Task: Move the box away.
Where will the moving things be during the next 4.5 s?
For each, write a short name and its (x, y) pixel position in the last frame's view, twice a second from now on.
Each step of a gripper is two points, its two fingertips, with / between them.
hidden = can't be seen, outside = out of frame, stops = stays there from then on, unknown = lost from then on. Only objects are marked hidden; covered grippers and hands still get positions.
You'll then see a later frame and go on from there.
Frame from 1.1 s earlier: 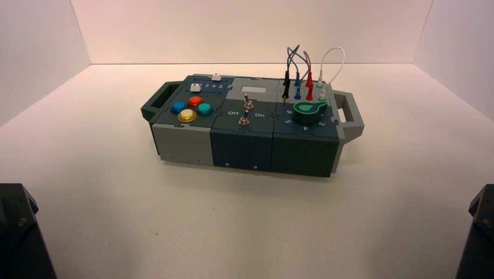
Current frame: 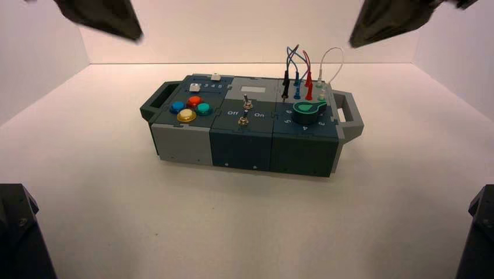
control box with buttons: (249, 124) (249, 124) (249, 124) (249, 124) (249, 124) (249, 124) (251, 118) (255, 107) (257, 99) (259, 96)
robot's left gripper: (119, 35)/(120, 34) (177, 99)/(177, 99) (183, 122)/(184, 122) (181, 142)/(181, 142) (188, 147)/(188, 147) (198, 149)/(198, 149) (206, 134)/(206, 134) (205, 124)/(205, 124) (210, 119)/(210, 119) (205, 112)/(205, 112)
robot's right gripper: (363, 33)/(363, 33) (330, 94)/(331, 95) (330, 135)/(330, 135) (316, 155)/(316, 155) (313, 161)/(313, 161) (302, 161)/(302, 161) (296, 151)/(296, 151) (304, 132)/(304, 132) (303, 123)/(304, 123) (306, 117)/(306, 117)

